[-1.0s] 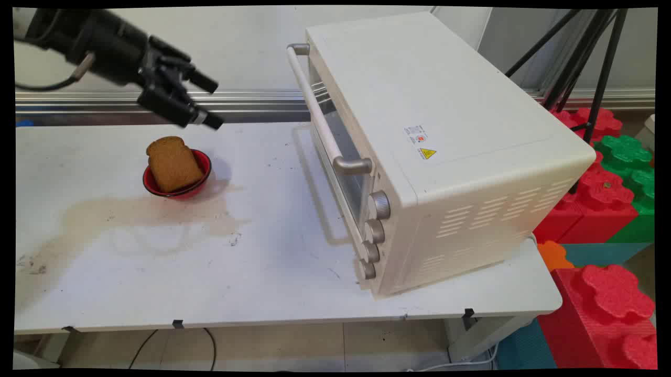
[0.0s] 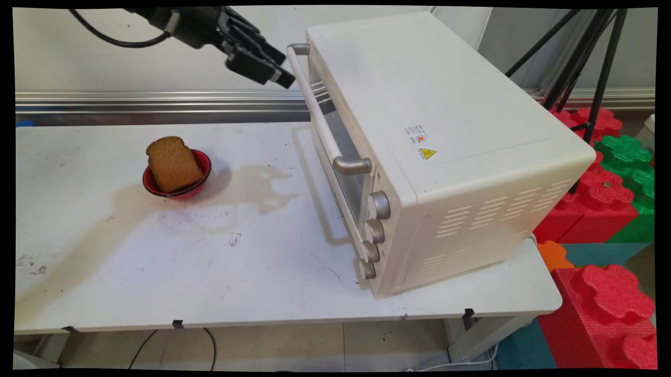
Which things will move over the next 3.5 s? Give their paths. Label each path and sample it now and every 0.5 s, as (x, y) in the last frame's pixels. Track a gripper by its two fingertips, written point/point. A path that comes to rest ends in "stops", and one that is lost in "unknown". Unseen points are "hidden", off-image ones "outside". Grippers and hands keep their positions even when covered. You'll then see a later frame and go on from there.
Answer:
glass oven door with handle: (338, 147) (338, 147) (338, 147) (337, 147) (328, 151) (316, 160) (303, 169) (294, 176)
black robot gripper: (291, 83)/(283, 59) (307, 90)/(302, 74) (323, 96)/(321, 89) (329, 108)/(325, 99) (318, 117)/(313, 109) (291, 134)/(288, 126) (265, 152)/(262, 143) (244, 165)/(241, 156)

